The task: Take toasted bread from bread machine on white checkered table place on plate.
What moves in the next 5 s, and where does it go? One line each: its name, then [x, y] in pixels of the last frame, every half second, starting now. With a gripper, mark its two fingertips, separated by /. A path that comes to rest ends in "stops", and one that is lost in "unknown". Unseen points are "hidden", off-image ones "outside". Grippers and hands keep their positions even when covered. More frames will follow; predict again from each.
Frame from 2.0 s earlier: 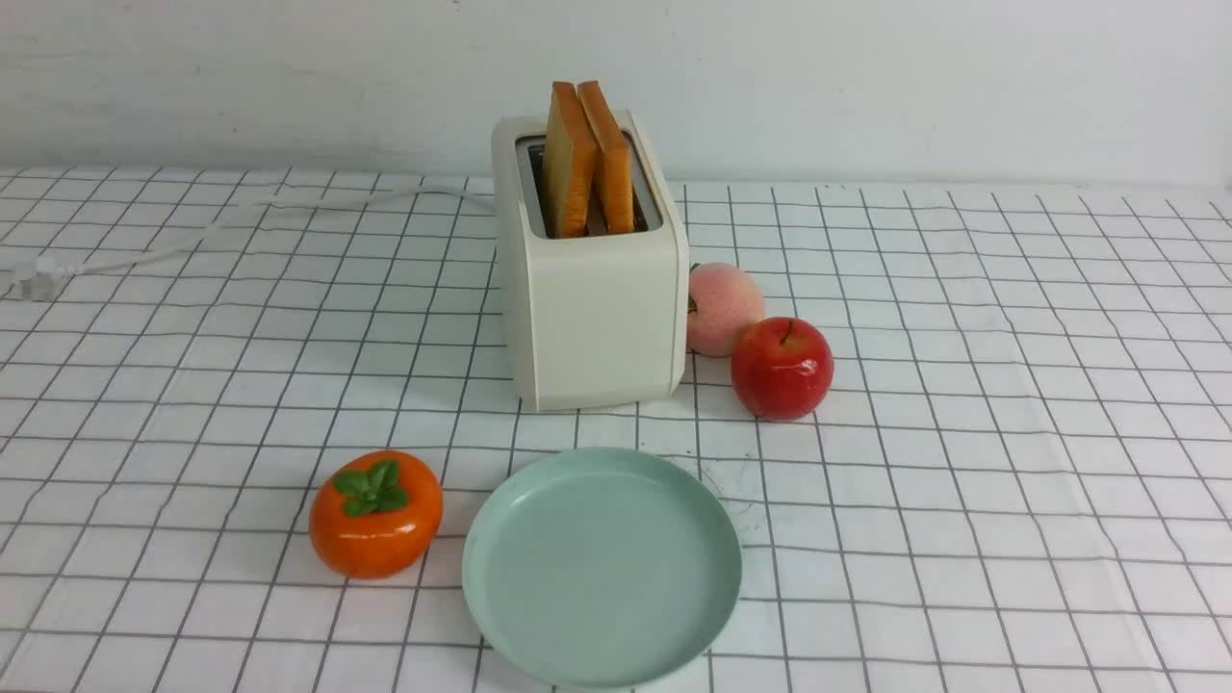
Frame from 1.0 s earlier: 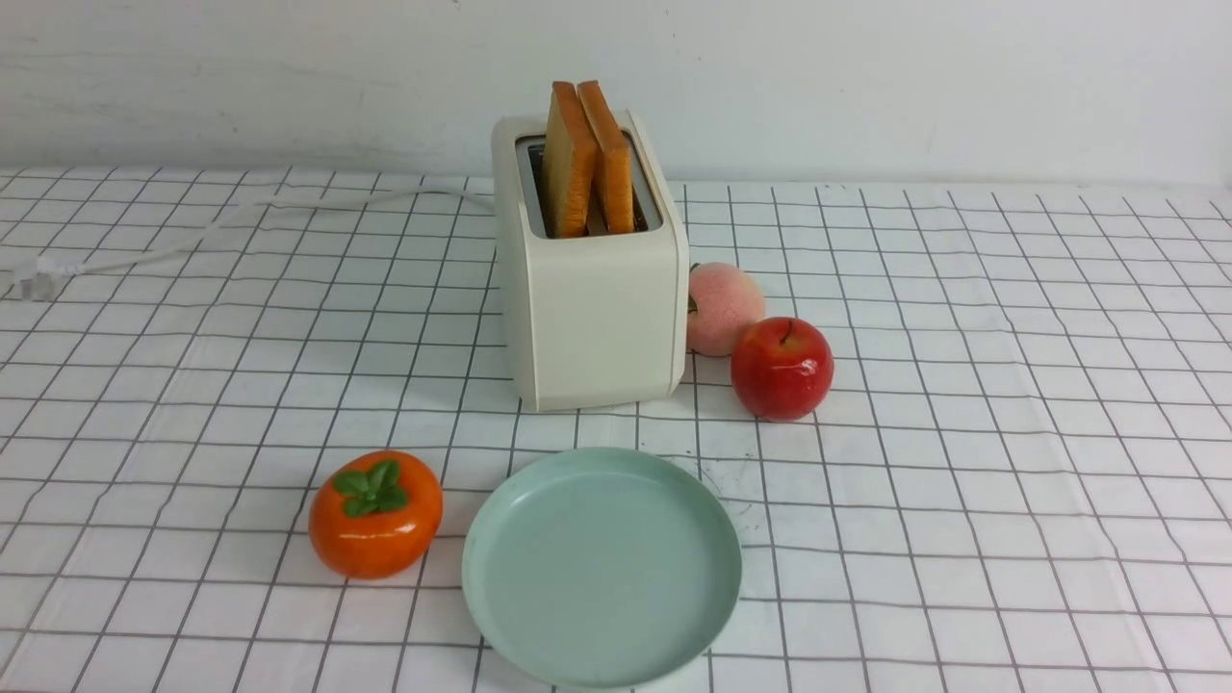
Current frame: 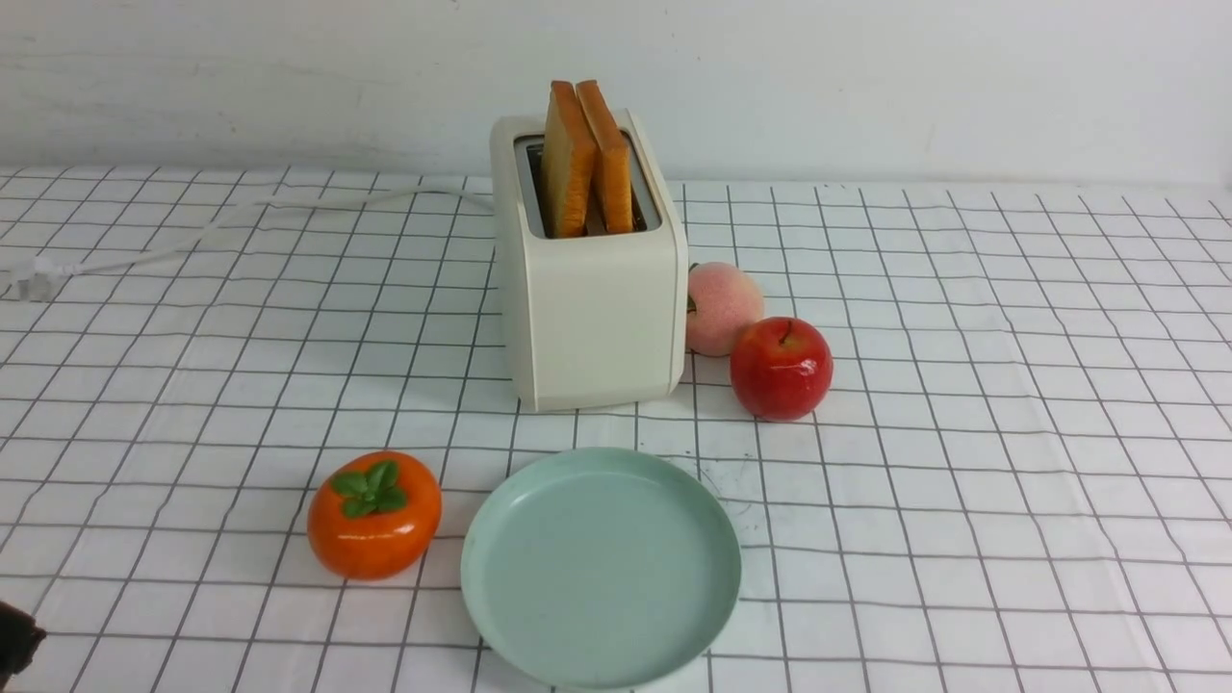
toasted bread slice: [568, 166] [568, 166] [568, 166] [568, 166] [568, 166] [564, 166] [556, 162] [554, 155] [552, 150] hidden [535, 386]
robot's left gripper: [2, 633]/[6, 623] [91, 520]/[91, 520] [442, 286]/[443, 286] [523, 207]/[581, 205] [542, 187]/[597, 190] [556, 167]/[609, 173] [535, 137]/[588, 144] [551, 165]/[574, 168] [536, 102]/[553, 104] outside [494, 427]/[516, 429]

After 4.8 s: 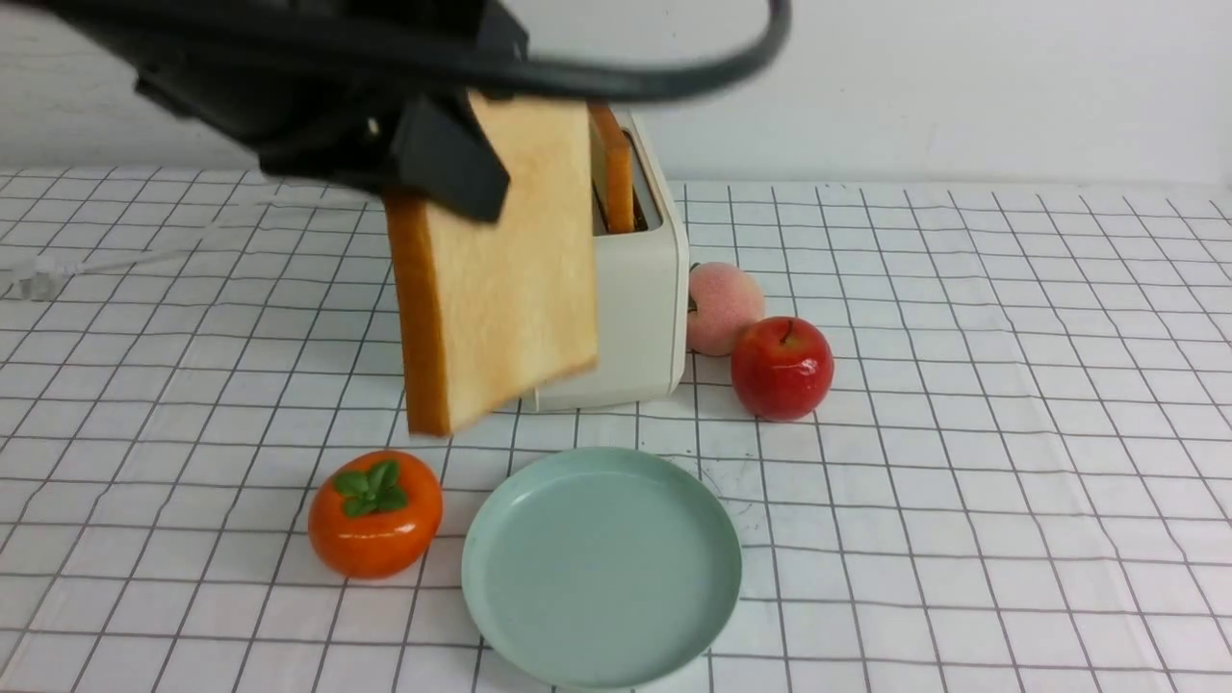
toasted bread slice: [493, 262] [599, 572] [620, 558] [637, 547] [616, 553] [593, 552] [580, 547] stops
robot's left gripper: [463, 195]/[487, 195] [574, 537]/[592, 539] [616, 494]/[631, 494] [612, 511]/[629, 511] [568, 498]/[639, 510] [540, 458]/[608, 483] [541, 386]/[570, 399] [446, 369]/[446, 369] [209, 459]/[209, 459] [148, 502]/[148, 502] [147, 501]/[147, 501]
robot's right gripper: outside outside outside outside outside outside outside outside outside outside [1192, 586]/[1215, 587]

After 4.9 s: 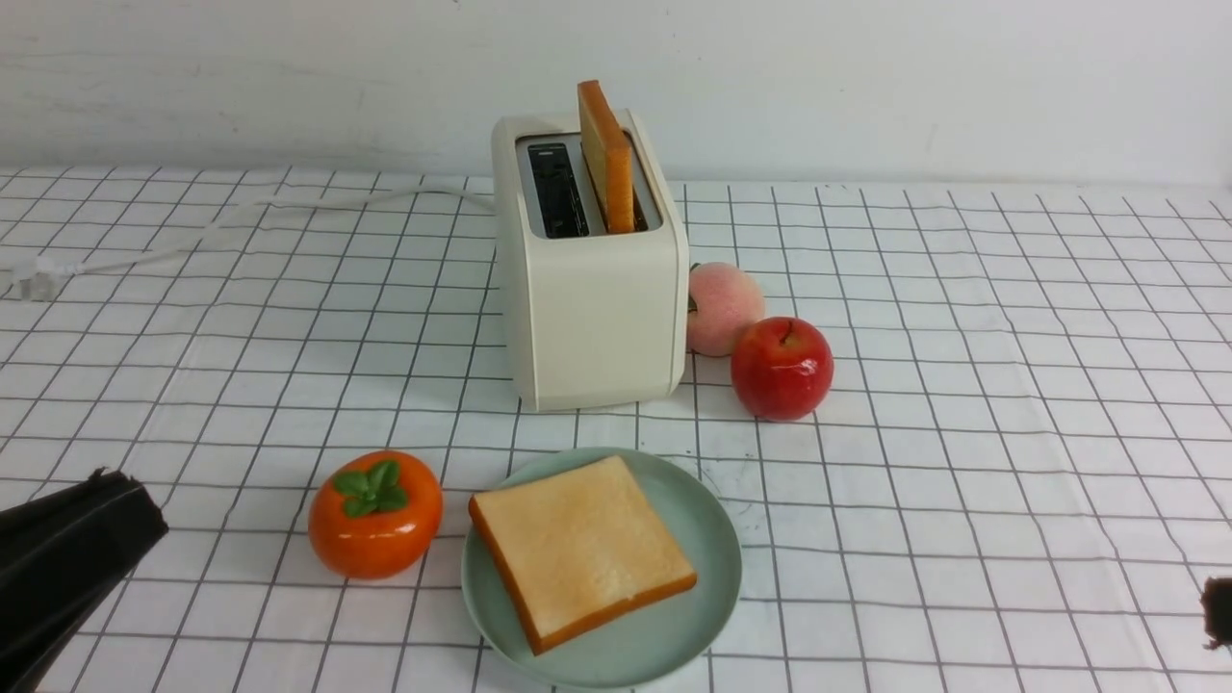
toasted bread slice: [606, 164] [606, 164] [606, 164] [606, 164] [606, 164] [610, 139] [668, 160] [702, 336] [564, 503] [544, 487] [566, 501]
robot's left gripper: [147, 501]/[147, 501] [147, 501]/[147, 501] [147, 502]/[147, 502] [148, 503]/[149, 503] [150, 505]/[150, 505] [156, 515]/[157, 515] stops
robot's right gripper: [1212, 604]/outside [923, 324]/[928, 323] [593, 179]/[661, 168] [594, 125]/[659, 118] [582, 143]/[627, 139] [599, 119]/[618, 118] outside [740, 314]/[761, 311] [576, 391]/[591, 394] [573, 424]/[587, 427] [598, 449]/[613, 452]

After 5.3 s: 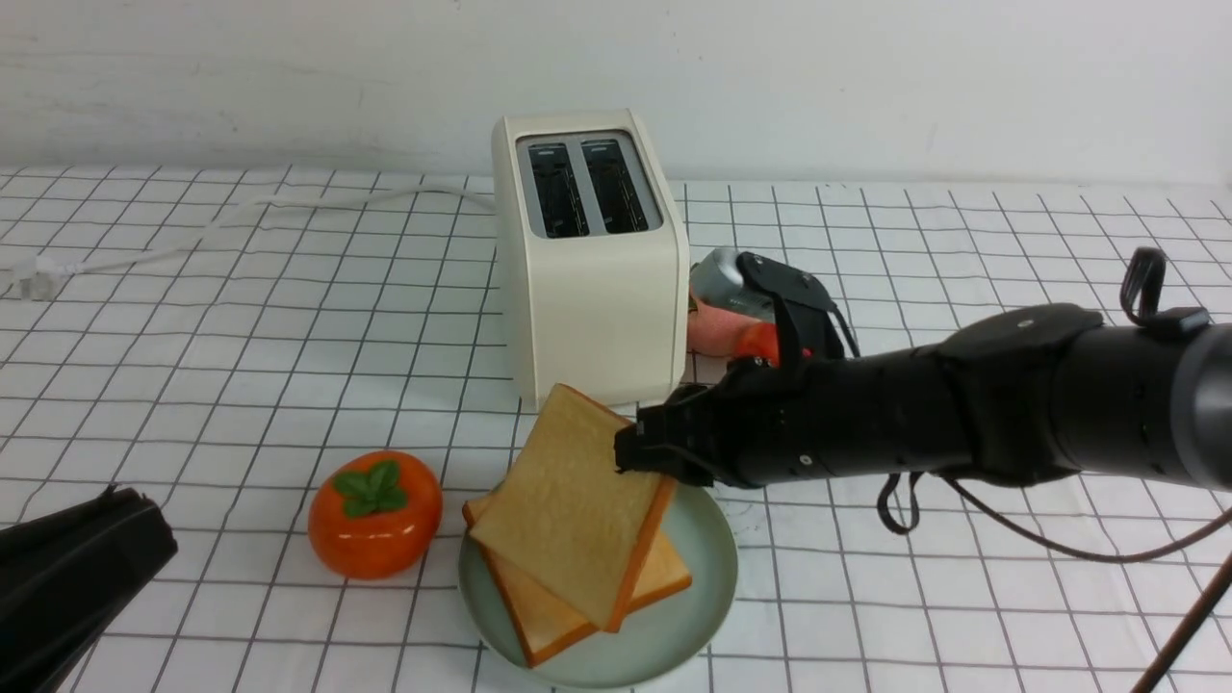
toasted bread slice: [572, 508] [606, 528] stops
robot's left gripper: [156, 517]/[163, 522] [155, 516]/[164, 522] [152, 511]/[161, 518] [119, 598]/[119, 598] outside outside outside outside outside [193, 690]/[196, 691] [38, 646]/[38, 646]
robot's right gripper: [617, 452]/[633, 453] [643, 448]/[715, 435] [696, 422]/[717, 414] [1152, 631]/[1156, 629] outside outside outside stops

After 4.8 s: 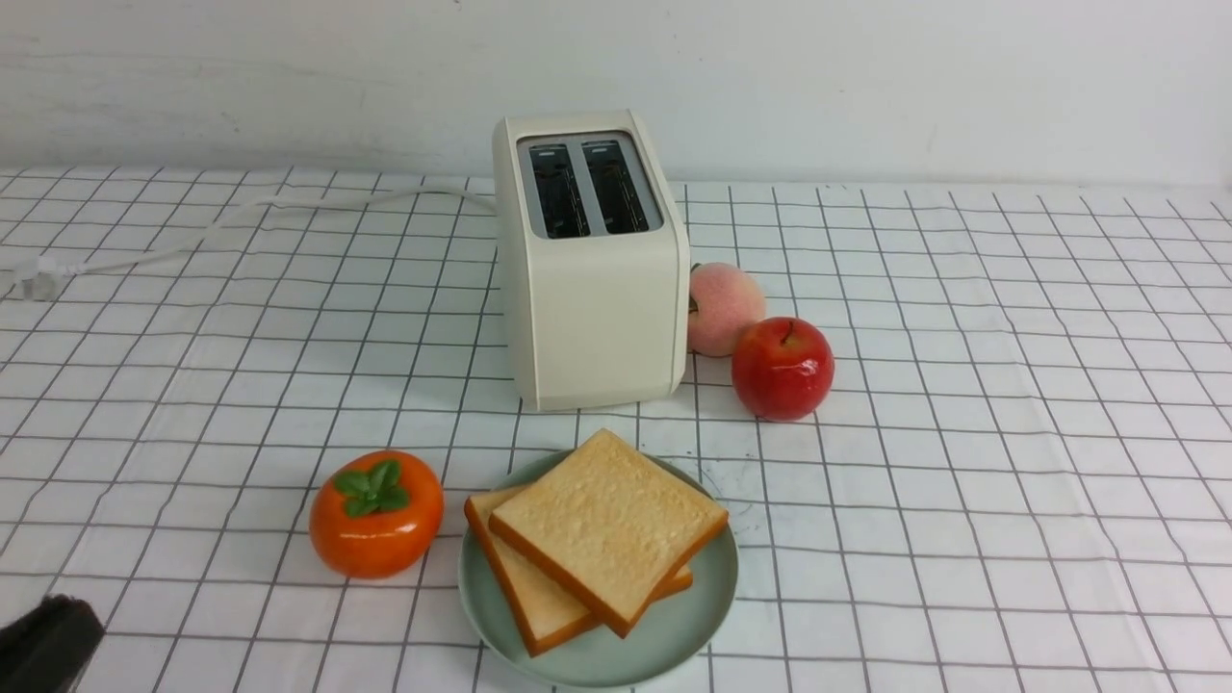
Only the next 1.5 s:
robot's left gripper: [92, 624]/[92, 624] outside stops

